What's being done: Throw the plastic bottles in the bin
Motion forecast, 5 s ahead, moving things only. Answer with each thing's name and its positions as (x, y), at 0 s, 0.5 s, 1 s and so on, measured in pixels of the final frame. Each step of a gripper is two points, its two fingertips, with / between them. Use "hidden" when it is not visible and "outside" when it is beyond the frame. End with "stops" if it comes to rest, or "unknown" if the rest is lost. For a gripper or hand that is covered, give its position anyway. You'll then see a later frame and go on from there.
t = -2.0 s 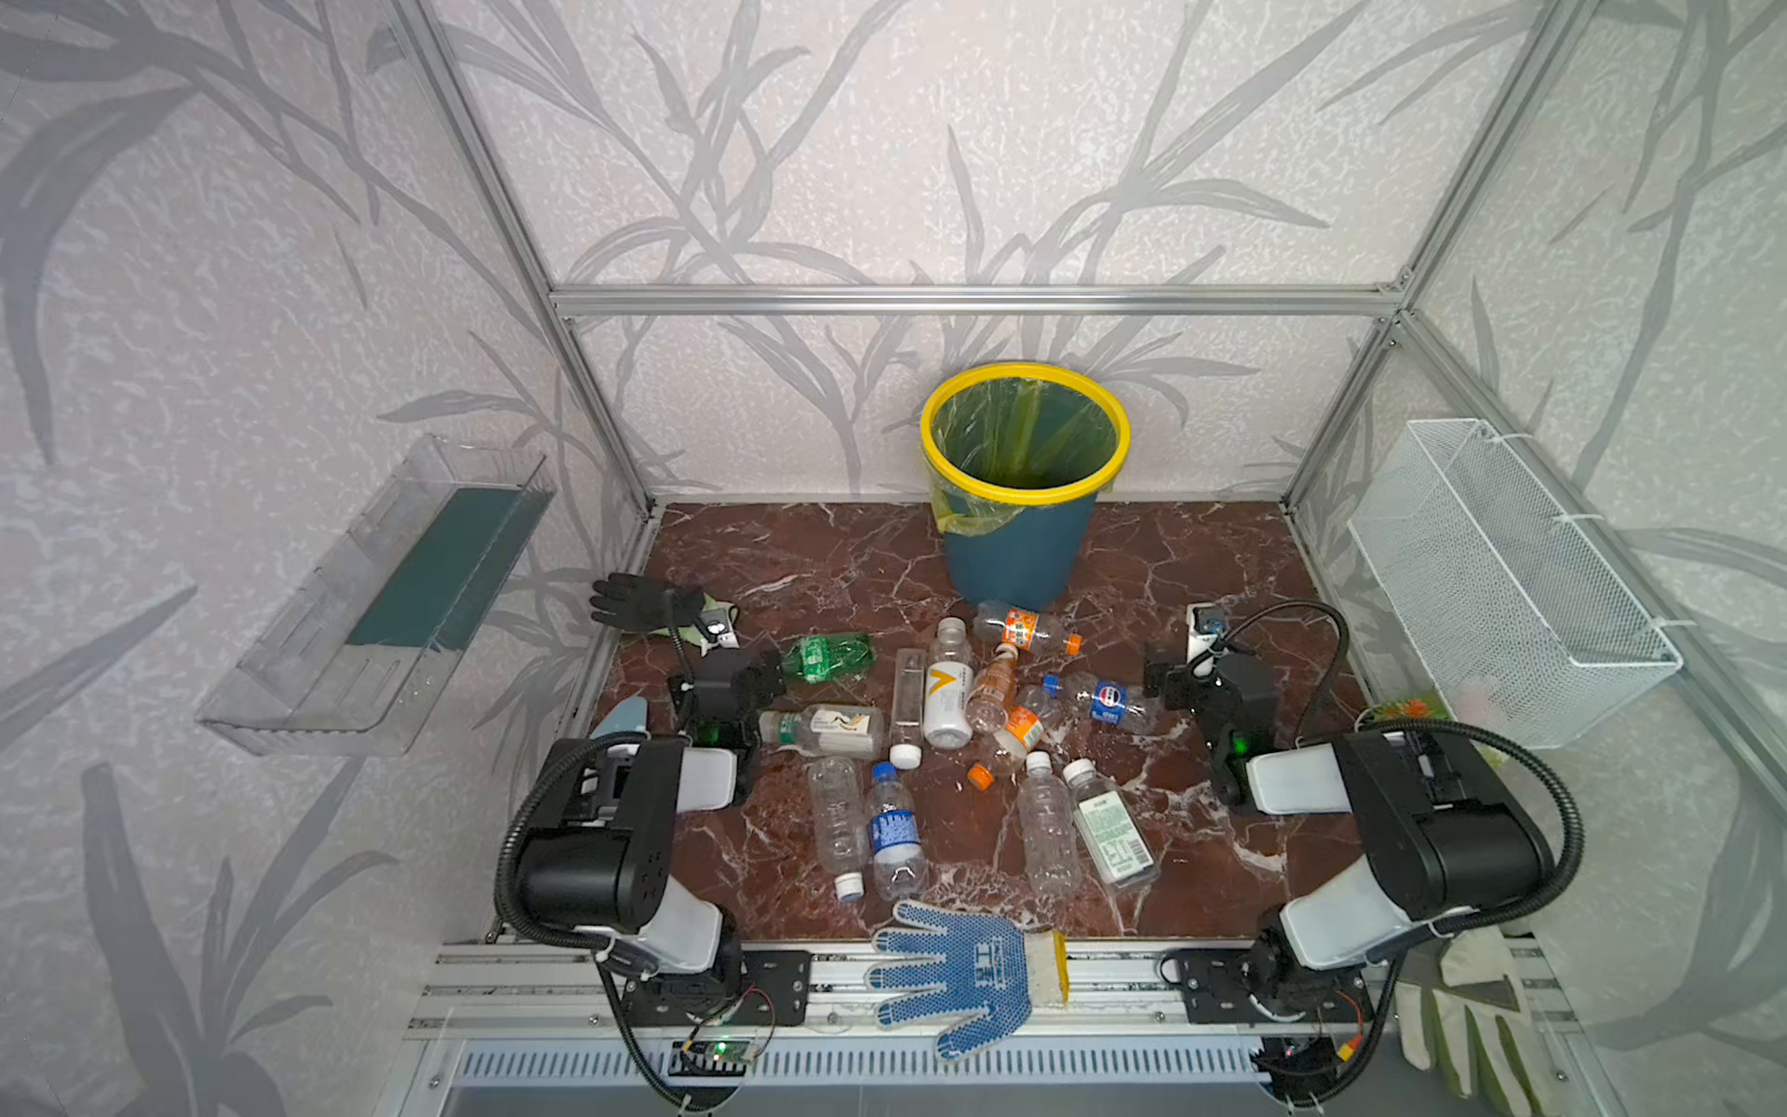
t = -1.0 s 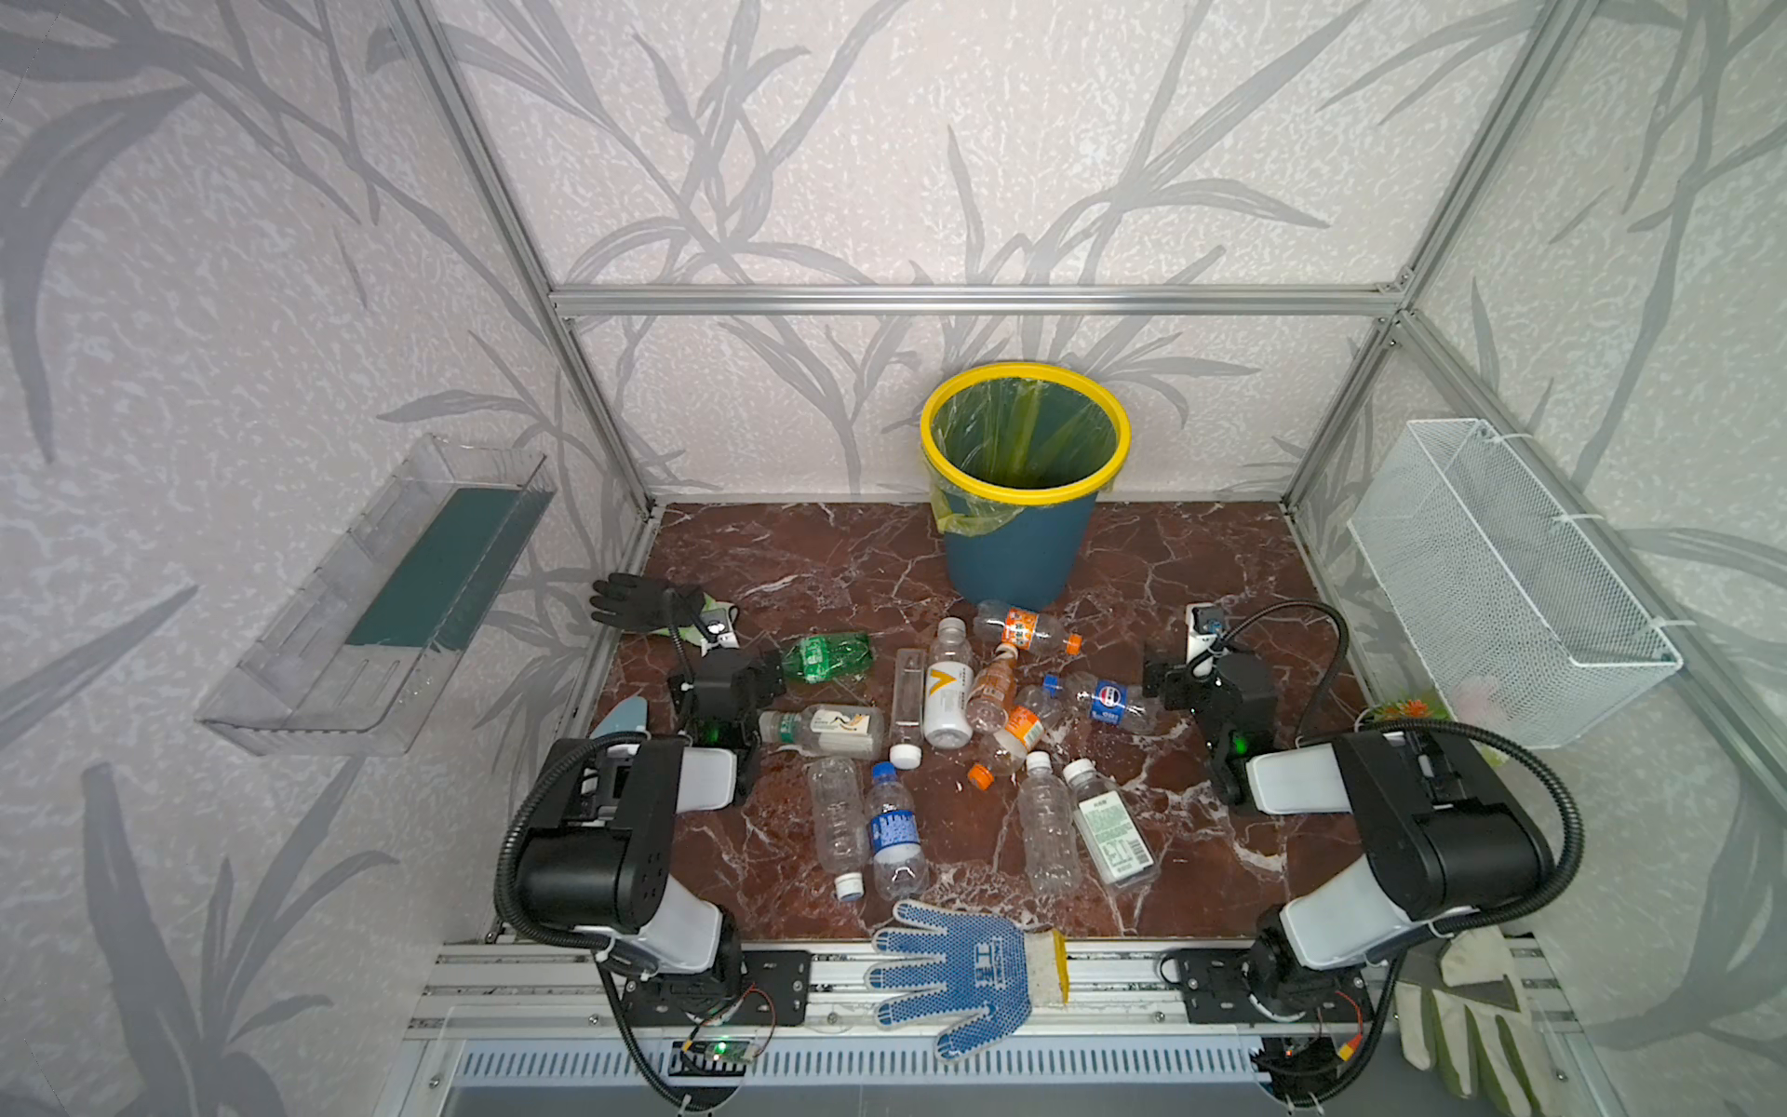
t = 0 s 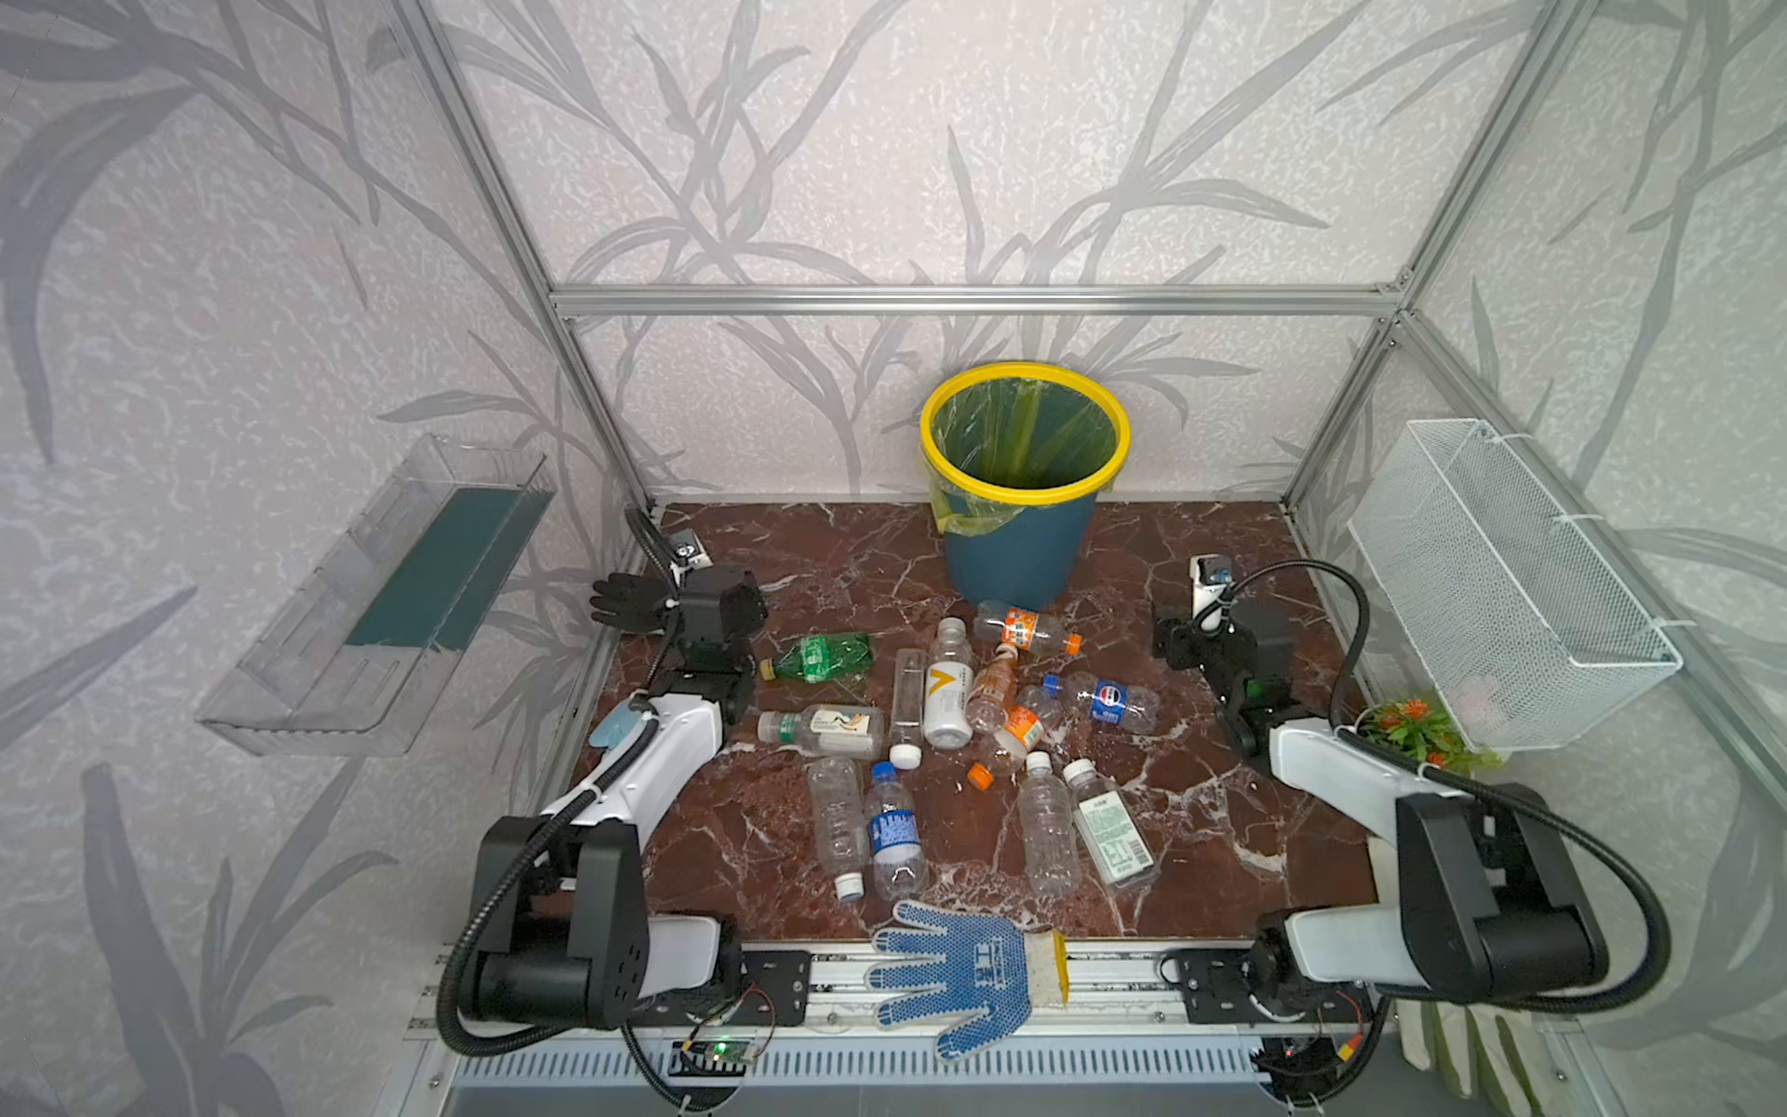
small blue-capped water bottle: (1103, 701) (1103, 701) (1103, 701) (1103, 700) (1105, 694) (1114, 673) (1165, 575) (1175, 484) (1038, 486) hidden hidden
robot's left gripper: (680, 593)/(734, 573) (753, 550)/(812, 549) (783, 594)/(838, 601) (787, 594)/(841, 601) (787, 594)/(841, 601) (787, 594)/(841, 601) (787, 594)/(841, 601) (780, 597)/(835, 604) (779, 614)/(836, 632) (768, 630)/(826, 660) (789, 641)/(836, 679)
robot's right gripper: (1153, 605)/(1209, 597) (1100, 638)/(1147, 614) (1100, 702)/(1135, 666) (1094, 715)/(1122, 674) (1094, 721)/(1116, 684) (1107, 702)/(1125, 675) (1133, 606)/(1169, 585) (1137, 368)/(1186, 352) (1054, 426)/(1121, 404) (1131, 520)/(1197, 510) (1123, 572)/(1185, 565)

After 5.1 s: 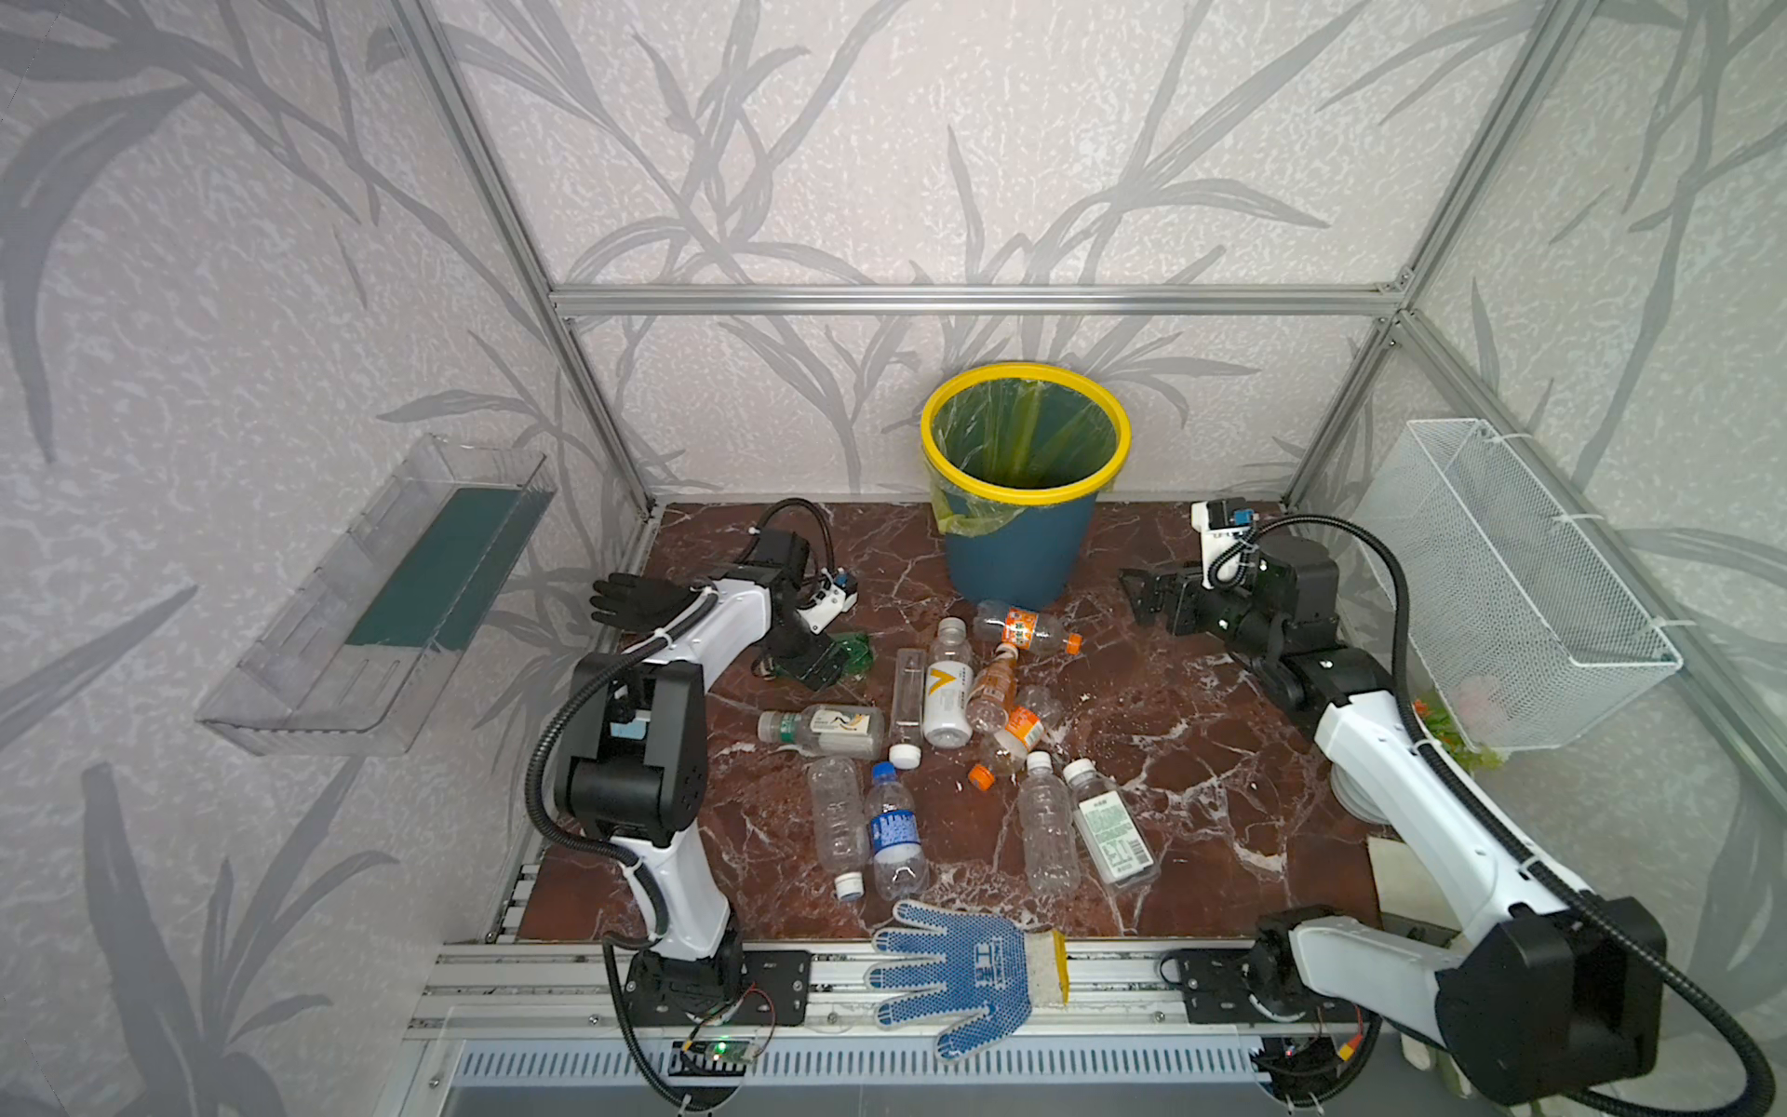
green plastic bottle: (821, 659) (823, 652) (829, 637) (821, 589) (869, 432) (996, 347) (1053, 461) hidden hidden hidden hidden
robot's left gripper: (793, 642)/(838, 680) (805, 639)/(839, 676) (807, 639)/(835, 666) (793, 585)/(830, 603) (805, 445)/(852, 461) (931, 322)/(1004, 347) (757, 429)/(846, 440) (737, 561)/(814, 567) (752, 563)/(826, 569) stops
robot's right gripper: (1121, 573)/(1182, 565) (1119, 583)/(1179, 576) (1119, 587)/(1178, 580) (1119, 594)/(1177, 588) (1115, 625)/(1170, 623) (1092, 633)/(1145, 629) (1085, 672)/(1140, 666) (1079, 722)/(1134, 706) (1087, 810)/(1154, 795) (1076, 834)/(1145, 818) (1081, 829)/(1136, 816)

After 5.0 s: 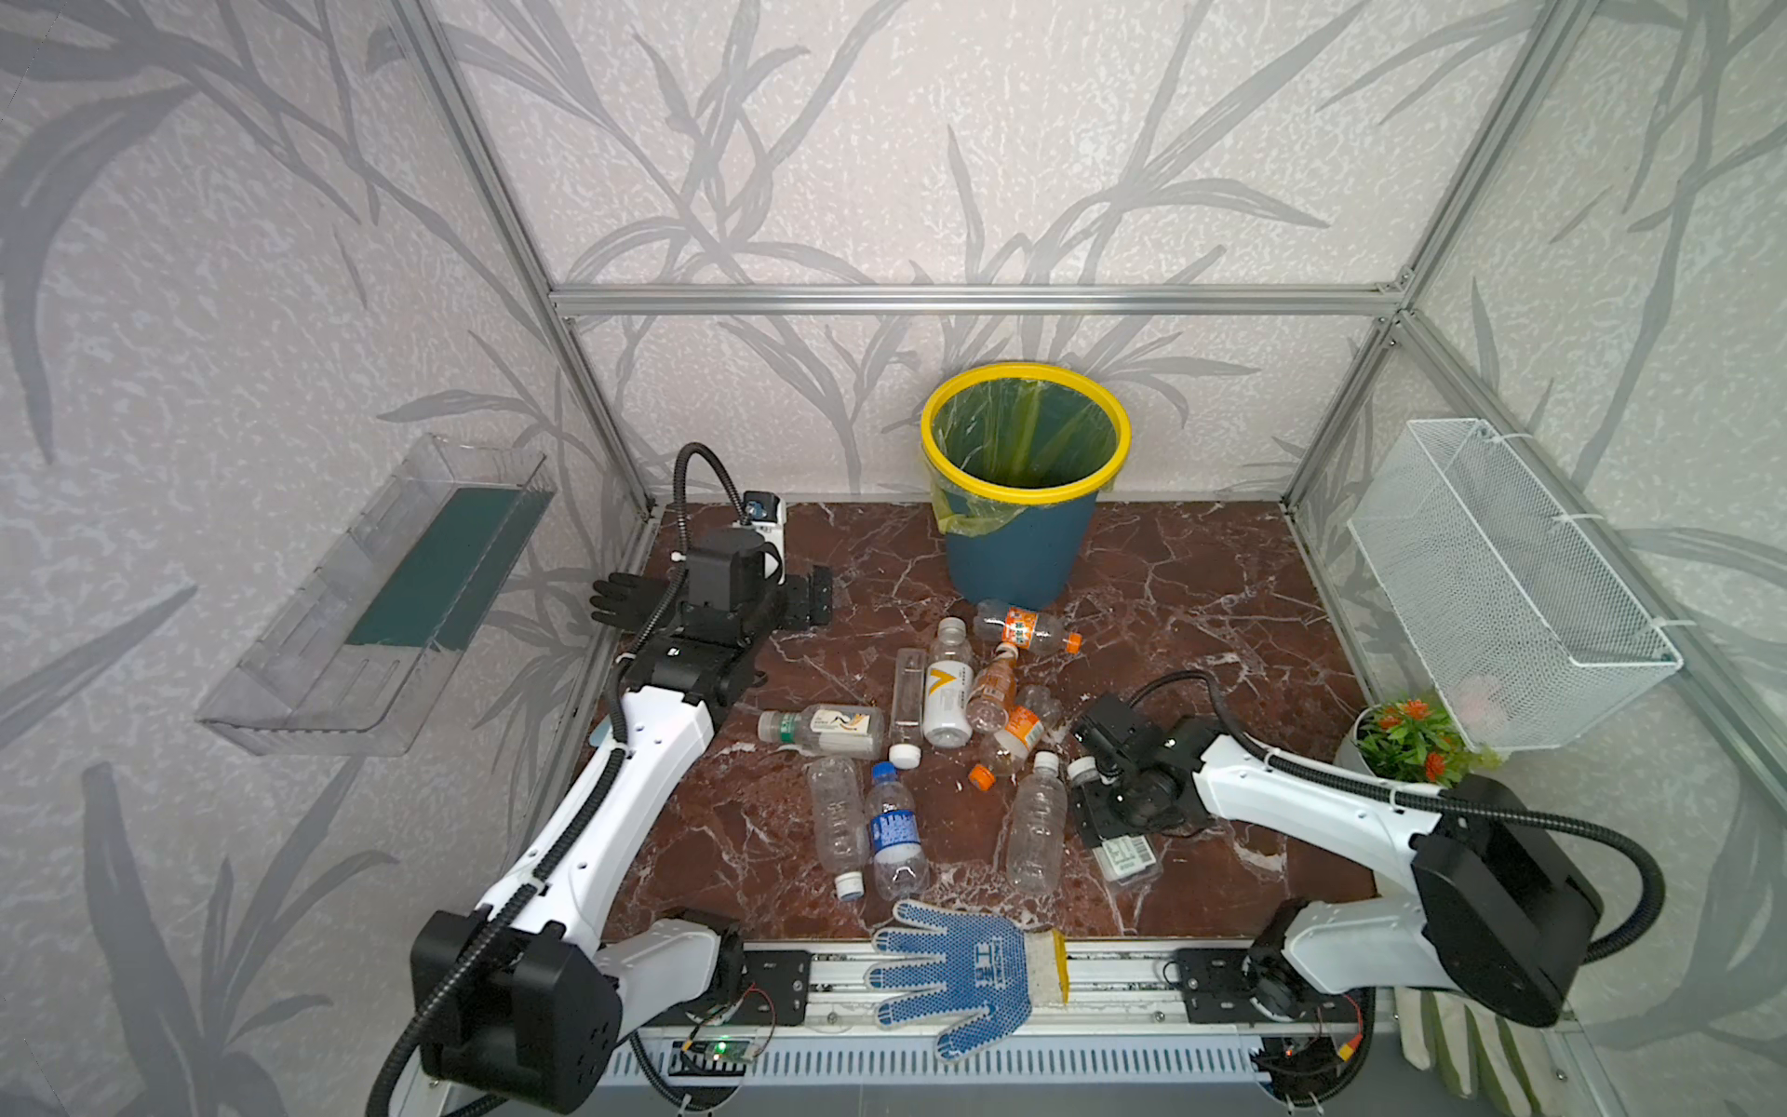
square bottle with pale green label: (1111, 827) (1127, 780) (1160, 661) (1174, 468) (1118, 410) (1046, 484) hidden hidden hidden hidden hidden
clear bottle with white cap: (838, 827) (838, 827) (838, 827) (838, 827) (838, 827) (838, 827) (838, 827) (838, 827) (836, 824) (823, 779) (811, 682)
robot's left gripper: (752, 563)/(826, 569) (753, 563)/(826, 569) (755, 565)/(827, 571) (752, 579)/(825, 582) (748, 709)/(817, 693) (776, 769)/(843, 748) (791, 802)/(857, 780) (799, 820)/(860, 800) (812, 815)/(859, 801) (815, 785)/(857, 776) (783, 677)/(828, 678)
robot's right gripper: (1080, 829)/(1136, 816) (1095, 791)/(1141, 782) (1125, 653)/(1174, 647) (1155, 486)/(1215, 474) (1025, 395)/(1094, 376) (1106, 467)/(1181, 452) (1140, 542)/(1212, 541) (1145, 557)/(1216, 558) (1152, 565)/(1223, 568) (1149, 573)/(1220, 576) (1132, 611)/(1198, 615)

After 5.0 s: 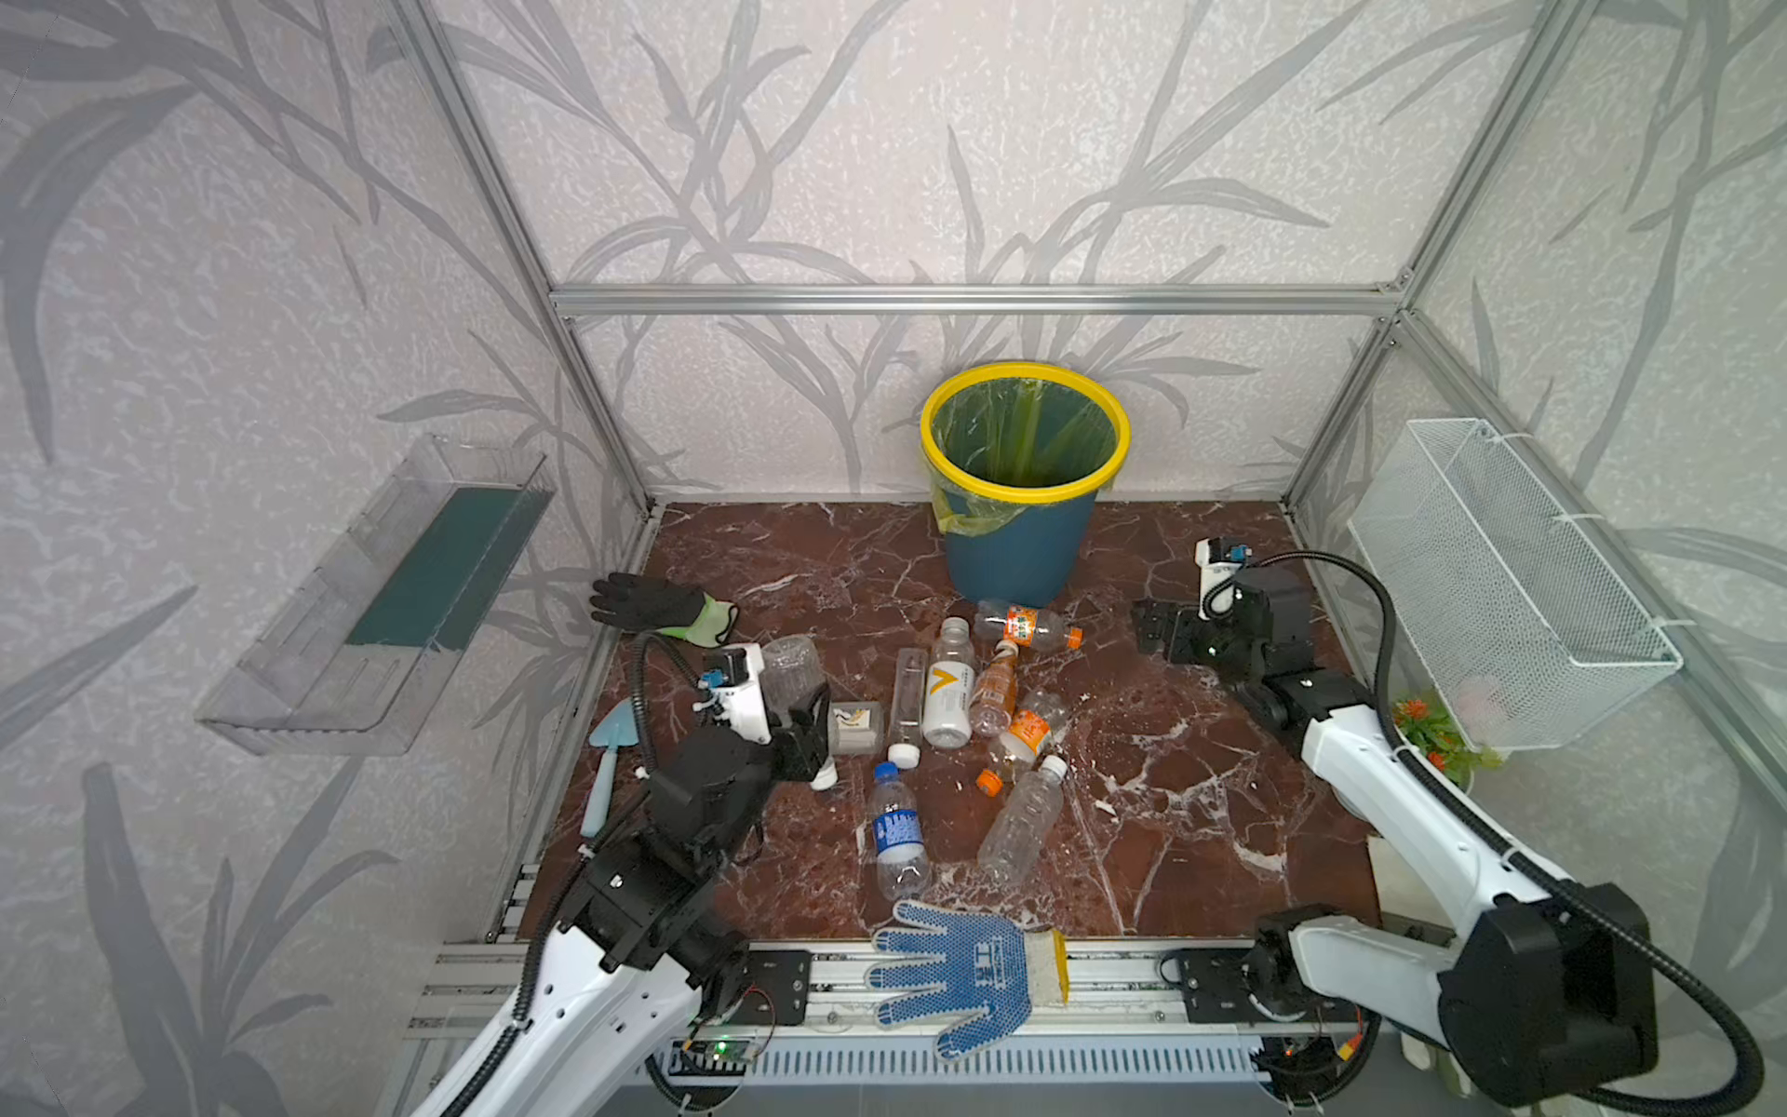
clear bottle with white cap: (801, 707) (941, 332) hidden hidden hidden hidden hidden hidden hidden hidden hidden
clear bottle with blue-and-white cap: (1022, 827) (1022, 827) (1022, 827) (1022, 827) (1022, 827) (1023, 827) (1044, 825) (1094, 821) (1108, 803) (1137, 687) (1209, 556)
robot's left gripper: (784, 687)/(829, 687) (911, 304)/(982, 317) (902, 396)/(980, 415) (748, 524)/(828, 532) (757, 577)/(829, 581) (753, 575)/(824, 577) (752, 577)/(822, 579) (755, 581)/(823, 582) (756, 581)/(823, 582) (765, 584)/(829, 585) (770, 578)/(833, 581)
robot's right gripper: (1133, 607)/(1199, 610) (1108, 628)/(1171, 631) (1088, 651)/(1149, 651) (1071, 696)/(1135, 704) (1034, 759)/(1102, 775) (997, 790)/(1068, 800) (1030, 810)/(1100, 817) (1063, 807)/(1125, 810) (1082, 796)/(1129, 798) (1109, 665)/(1153, 668) (1178, 526)/(1231, 522)

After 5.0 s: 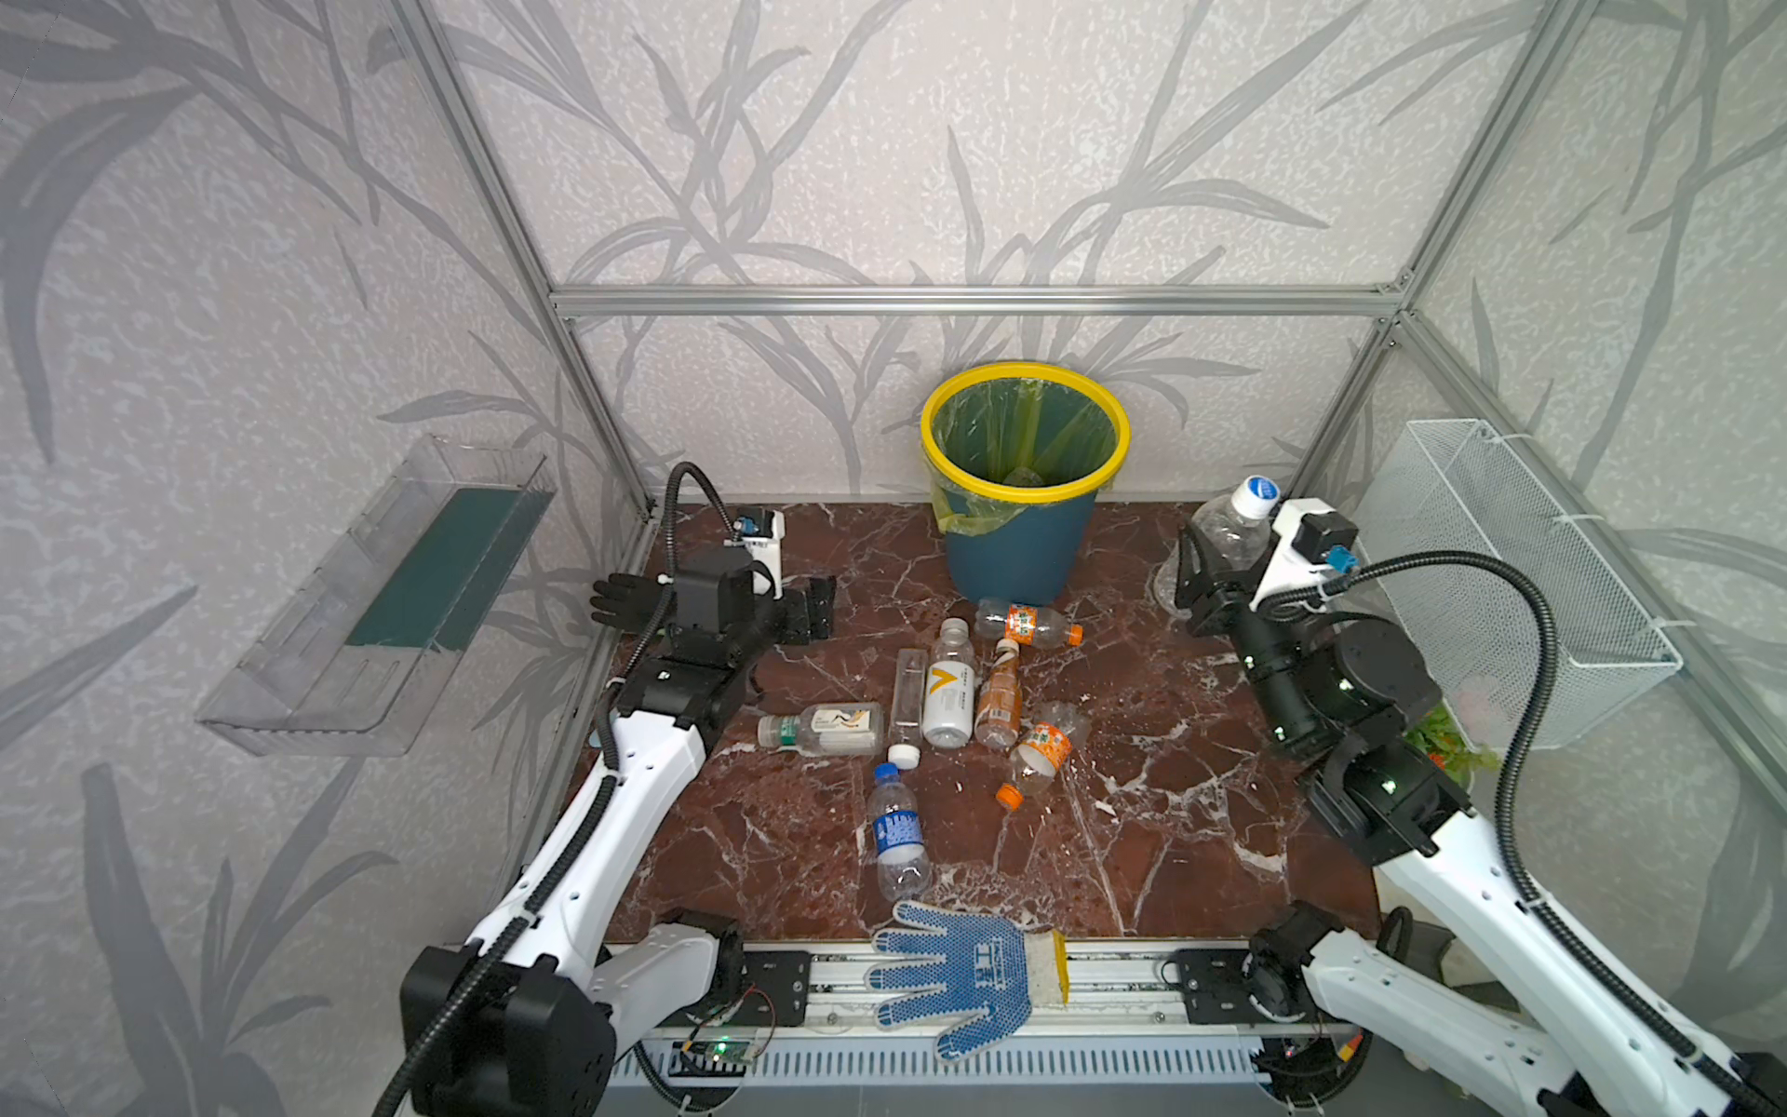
clear bottle with blue-and-white cap: (1215, 547) (1055, 352) hidden hidden hidden hidden hidden hidden hidden hidden hidden
robot's left gripper: (770, 576)/(833, 580) (761, 581)/(829, 578) (754, 667)/(822, 645) (767, 735)/(822, 690) (794, 781)/(835, 718) (808, 773)/(841, 705) (823, 749)/(855, 685) (830, 745)/(860, 698) (826, 729)/(851, 699) (813, 720)/(850, 689) (810, 731)/(855, 701)
robot's right gripper: (1183, 520)/(1237, 516) (1023, 334)/(1106, 320) (1120, 464)/(1200, 460) (1130, 592)/(1202, 597) (1116, 605)/(1185, 609) (1114, 604)/(1182, 610) (1114, 614)/(1180, 622) stops

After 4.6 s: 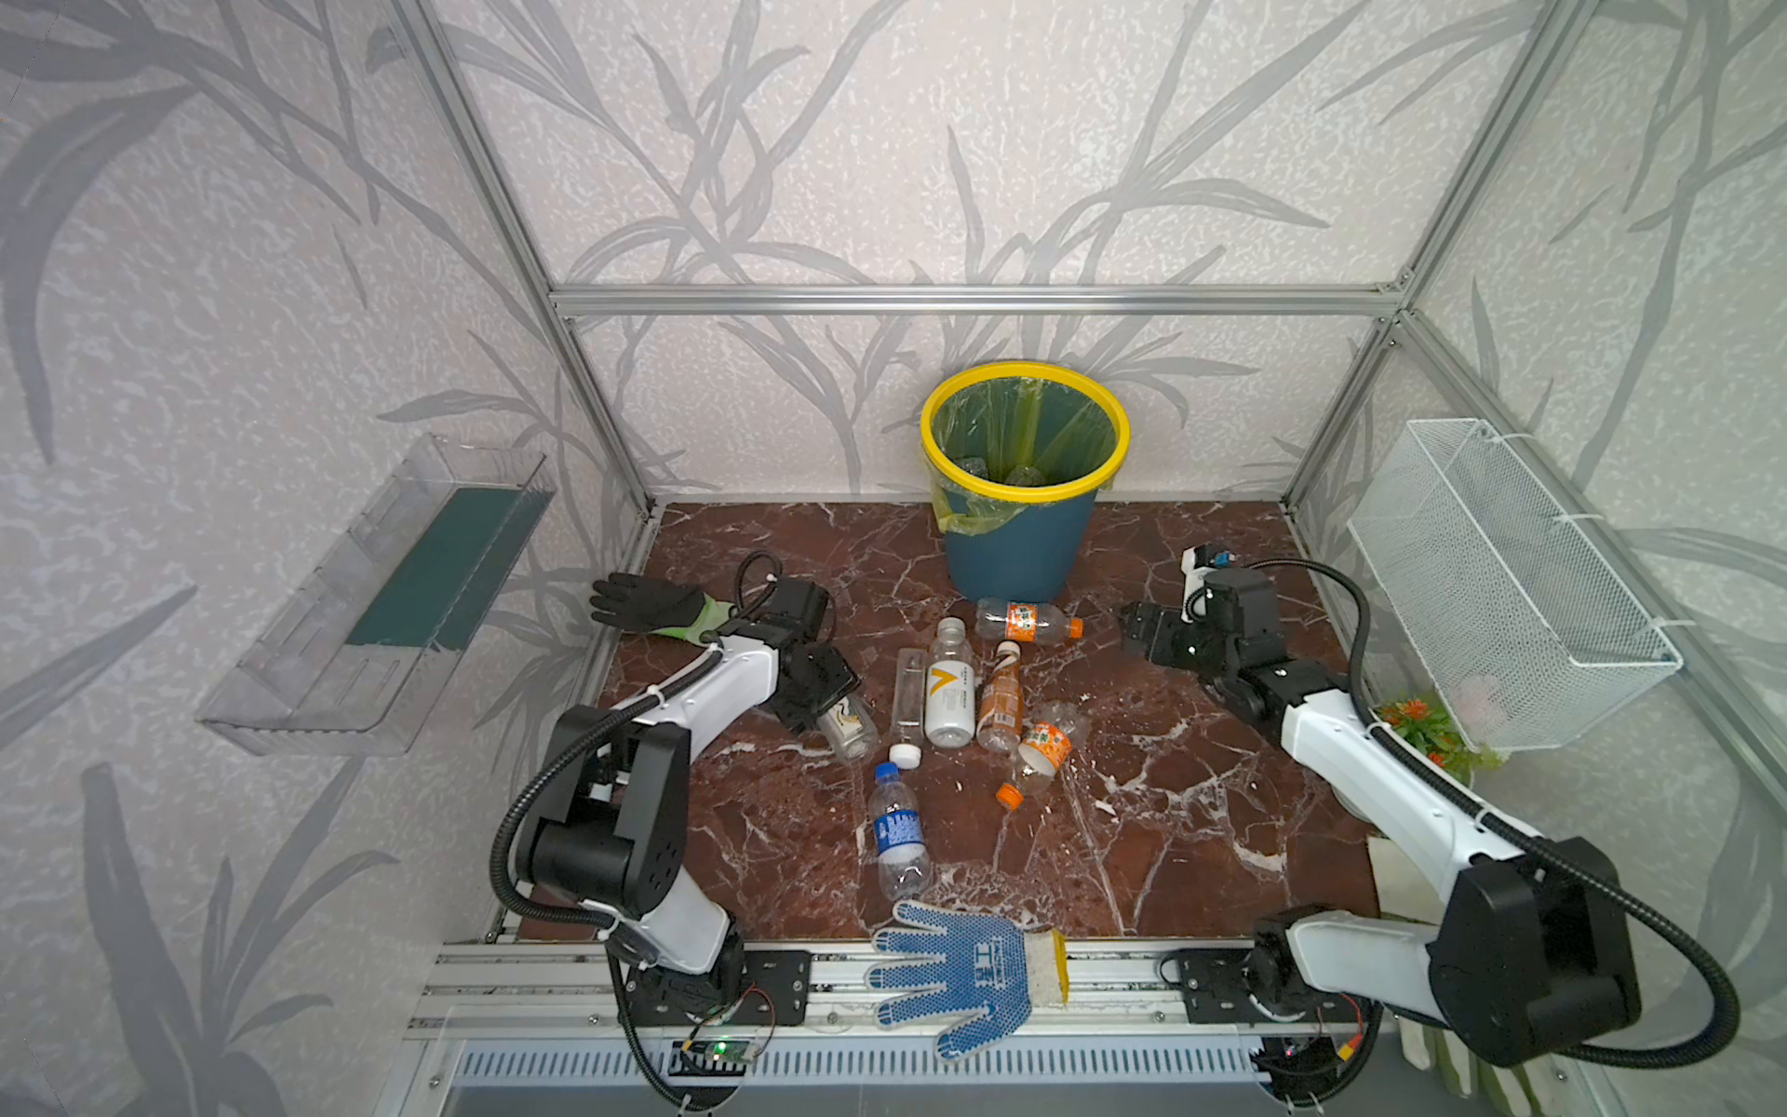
white-labelled bottle with green neck band: (832, 712) (830, 714) (822, 702) (819, 631) (852, 368) hidden hidden hidden hidden hidden hidden
orange-capped bottle with orange label: (1041, 751) (1041, 751) (1041, 751) (1041, 751) (1041, 751) (1041, 751) (1041, 751) (1041, 751) (1048, 755) (1062, 750) (1087, 725)
robot's left gripper: (815, 718)/(851, 688) (810, 732)/(856, 703) (820, 729)/(854, 710) (793, 671)/(828, 657) (771, 476)/(811, 469) (917, 359)/(988, 363) (736, 453)/(823, 456) (730, 576)/(806, 569) stops
robot's right gripper: (1121, 614)/(1184, 625) (1122, 621)/(1184, 632) (1124, 620)/(1186, 632) (1124, 625)/(1185, 637) (1114, 631)/(1172, 644) (1089, 663)/(1147, 674) (1074, 674)/(1135, 691) (1039, 726)/(1100, 752) (1024, 736)/(1079, 762) (1039, 737)/(1079, 758) (1054, 711)/(1089, 724)

